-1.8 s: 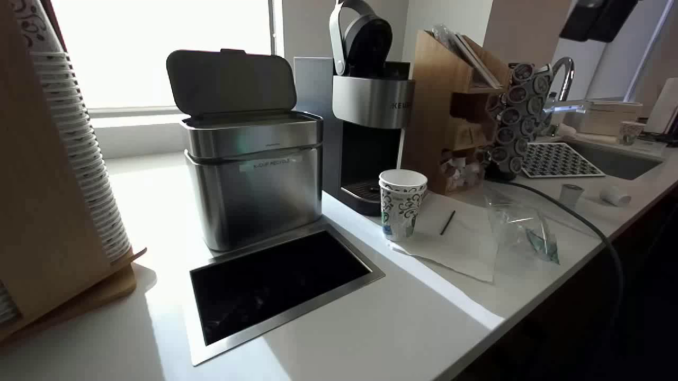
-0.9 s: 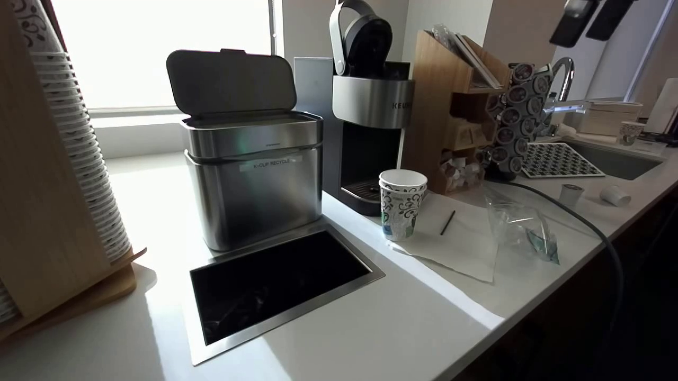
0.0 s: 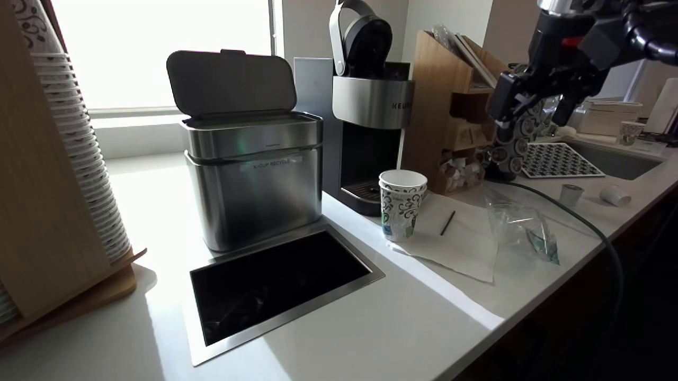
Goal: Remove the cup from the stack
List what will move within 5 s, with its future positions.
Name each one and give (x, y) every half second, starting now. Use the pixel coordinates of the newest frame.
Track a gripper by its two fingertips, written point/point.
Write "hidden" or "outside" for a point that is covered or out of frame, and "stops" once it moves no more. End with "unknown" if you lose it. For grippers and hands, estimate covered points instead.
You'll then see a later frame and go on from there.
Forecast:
patterned paper cup: (402, 201) (402, 201) (402, 201) (402, 201) (402, 201) (402, 201) (402, 201) (400, 201) (397, 197) (392, 188) (394, 187)
patterned paper cup: (400, 208) (400, 208) (400, 208) (400, 208) (400, 208) (400, 208) (400, 208) (399, 208) (395, 205) (390, 195) (393, 194)
gripper: (555, 123)/(505, 138) (538, 137)/(489, 149) (531, 139)/(483, 150) (485, 158)/(444, 159) (471, 170)/(432, 170) (458, 174)/(421, 173) (436, 182)/(418, 182) (424, 183)/(418, 183) (418, 177)/(416, 177) (414, 170)/(412, 170) (417, 161)/(415, 160)

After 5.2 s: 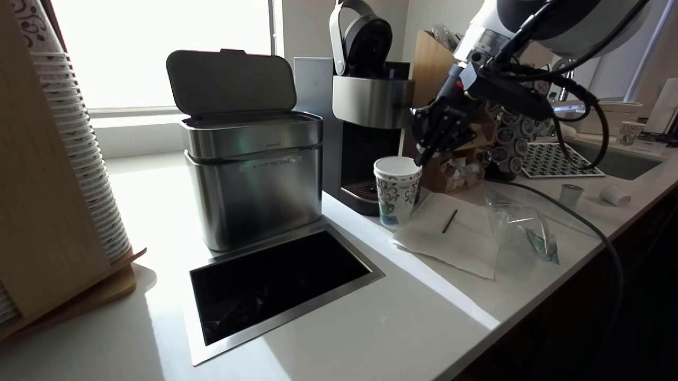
patterned paper cup: (396, 188) (401, 193) (406, 198) (409, 199) (409, 199) (412, 199) (413, 198) (413, 187) (424, 178) (435, 181) (434, 186)
patterned paper cup: (396, 196) (401, 201) (406, 205) (408, 206) (408, 206) (410, 206) (411, 204) (411, 195) (422, 186) (433, 188) (432, 194)
gripper: (420, 165)/(417, 165) (422, 171)/(422, 171) (430, 172)/(414, 167) (451, 169)/(413, 162) (449, 175)/(424, 173) (442, 182)/(431, 182) (437, 181)/(435, 181) (435, 169)/(433, 169) (447, 159)/(445, 160) (458, 161)/(456, 161) (456, 166)/(455, 166)

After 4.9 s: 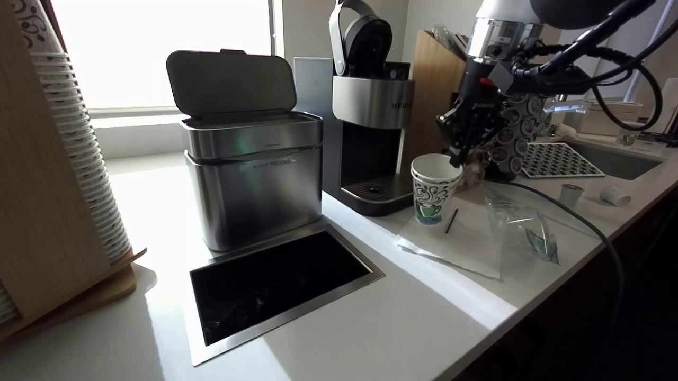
patterned paper cup: (434, 185) (435, 194) (435, 204) (436, 207) (436, 207) (436, 207) (436, 207) (435, 205) (433, 200) (431, 196) (430, 185)
patterned paper cup: (432, 193) (433, 202) (433, 211) (434, 215) (434, 215) (434, 215) (434, 215) (433, 214) (430, 213) (428, 211) (424, 208)
gripper: (457, 165)/(455, 165) (454, 174)/(452, 174) (460, 184)/(450, 183) (471, 184)/(443, 181) (460, 185)/(453, 185) (463, 183)/(450, 182) (477, 184)/(442, 182) (465, 191)/(453, 191) (458, 187)/(456, 186) (456, 178)/(454, 178) (454, 172)/(452, 172)

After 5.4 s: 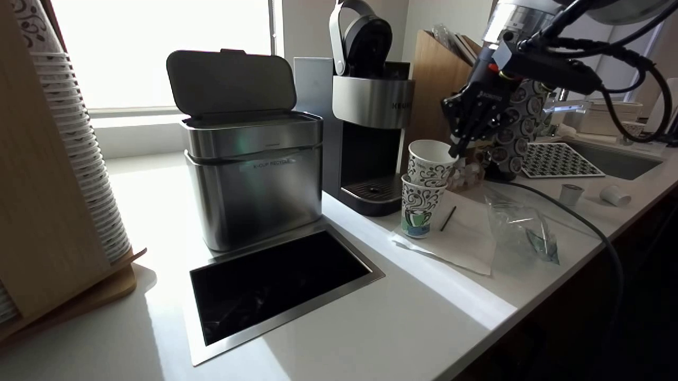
patterned paper cup: (429, 173) (423, 159) (420, 147) (421, 136) (444, 123) (492, 124) (537, 151) (572, 164) (573, 177) (574, 189) (573, 199)
gripper: (455, 157)/(453, 156) (451, 143)/(449, 143) (447, 132)/(445, 131) (450, 121)/(448, 120) (476, 105)/(474, 104) (526, 106)/(524, 106) (570, 136)/(568, 136) (614, 149)/(611, 148) (618, 163)/(616, 162) (606, 178)/(604, 177) (605, 190)/(603, 189)

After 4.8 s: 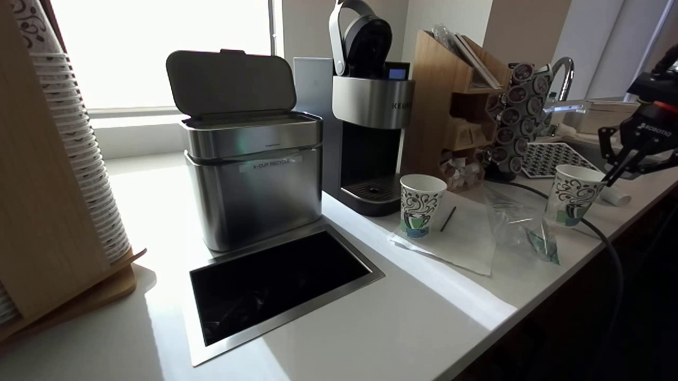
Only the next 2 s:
gripper: (607, 185)/(605, 184) (603, 195)/(600, 193) (617, 197)/(583, 182) (625, 171)/(572, 152) (645, 143)/(585, 131)

